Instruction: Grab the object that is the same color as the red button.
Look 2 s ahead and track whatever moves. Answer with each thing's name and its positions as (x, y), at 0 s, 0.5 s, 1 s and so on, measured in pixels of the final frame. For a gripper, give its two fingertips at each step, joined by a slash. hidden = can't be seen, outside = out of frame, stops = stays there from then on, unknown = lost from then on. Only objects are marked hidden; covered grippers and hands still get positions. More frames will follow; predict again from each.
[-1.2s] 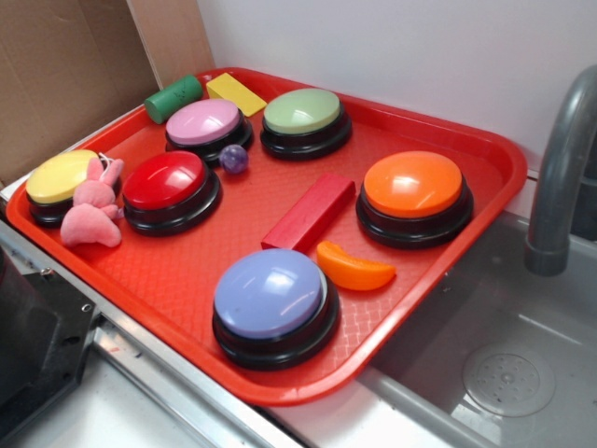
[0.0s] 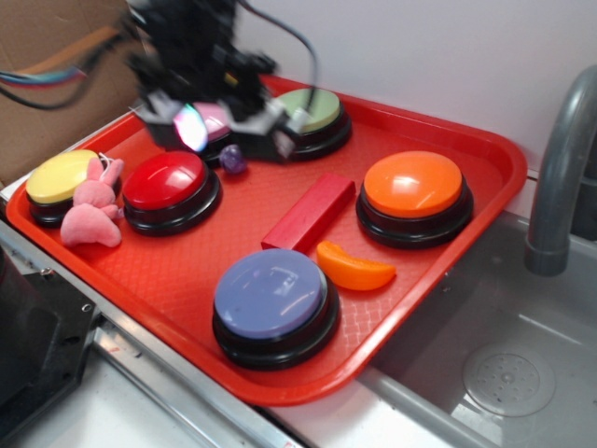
red rectangular block: (309, 216) (307, 218) (306, 221) (286, 208) (229, 139)
robot's right gripper: (185, 145)/(256, 153) (251, 213)/(320, 218) (274, 234)/(341, 242) (279, 234)/(328, 244) (218, 161)/(264, 176)

